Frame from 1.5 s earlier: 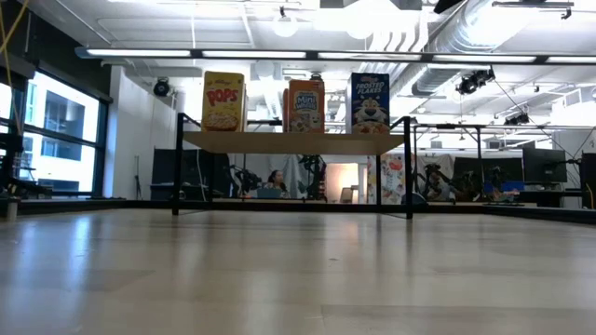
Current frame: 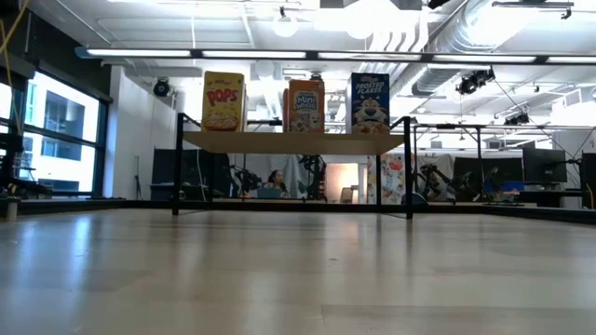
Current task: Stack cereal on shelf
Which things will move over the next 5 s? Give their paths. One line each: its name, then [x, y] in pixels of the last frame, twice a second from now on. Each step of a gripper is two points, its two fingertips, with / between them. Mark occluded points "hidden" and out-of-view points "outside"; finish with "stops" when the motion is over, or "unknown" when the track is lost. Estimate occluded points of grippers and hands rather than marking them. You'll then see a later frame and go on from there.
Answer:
orange Mini Wheats cereal box: hidden hidden hidden [74, 74] [202, 60] [256, 63] [283, 57] [298, 68] [296, 74] stops
robot's left gripper: outside outside outside [43, 25]/outside [220, 14]/[209, 5] [257, 33]/[255, 31] [276, 22]/[276, 20] [294, 39]/[294, 37] [291, 48]/[290, 46] stops
robot's right gripper: outside/[430, 7] outside/[431, 7] outside/[431, 7] outside/[427, 10] outside/[417, 22] [395, 9]/[411, 27] [394, 10]/[407, 26] [398, 22]/[408, 28] [423, 25]/[427, 36] [452, 40]/[448, 60] [472, 80]/[464, 99]

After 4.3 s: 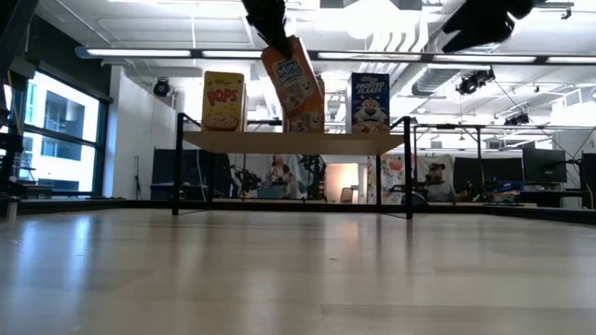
orange Mini Wheats cereal box: [292, 76] [292, 76] [292, 76] [292, 76] [291, 77] [290, 78] [290, 78] [290, 80] [290, 89] [291, 95] [292, 95]
robot's left gripper: [291, 48]/[291, 46] [291, 48]/[291, 46] [291, 48]/[291, 46] [290, 48]/[291, 46] [288, 49]/[288, 47] [288, 49]/[288, 47] [288, 49]/[288, 47] [288, 50]/[289, 47] [291, 62]/[291, 60] [291, 66]/[292, 65] [291, 66]/[292, 65]
robot's right gripper: [442, 30]/[441, 49] [463, 72]/[461, 89] [478, 82]/[465, 107] [519, 69]/[480, 101] [515, 74]/[475, 99] [514, 76]/[474, 103] stops

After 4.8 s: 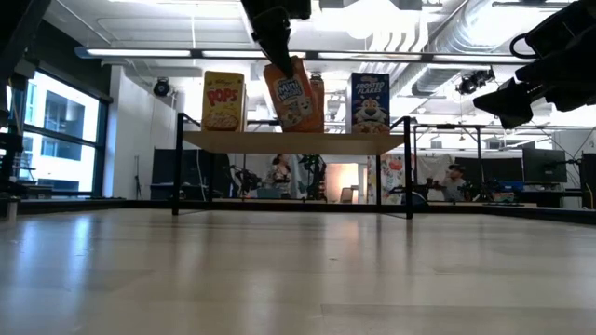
orange Mini Wheats cereal box: [292, 95] [292, 95] [293, 96] [296, 98] [299, 99] stops
robot's left gripper: [291, 66]/[292, 65] [292, 66]/[293, 64] [292, 66]/[294, 64] [295, 65]/[297, 63] [292, 60]/[294, 59] [270, 52]/[274, 51] [272, 64]/[275, 62] [283, 62]/[286, 60] [283, 64]/[286, 63] [272, 50]/[276, 49] [292, 49]/[293, 45]

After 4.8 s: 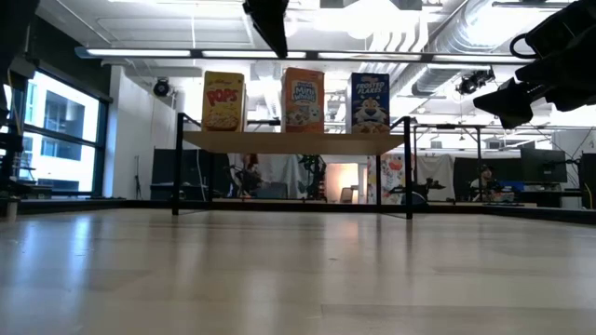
robot's left gripper: [284, 46]/[286, 44] [299, 57]/[302, 52] [295, 69]/[299, 66] [291, 71]/[294, 68] [272, 21]/[274, 11] outside [178, 14]/outside [159, 49]/[142, 32] [154, 63]/[136, 50] [157, 70]/[139, 60] [158, 72]/[140, 62]

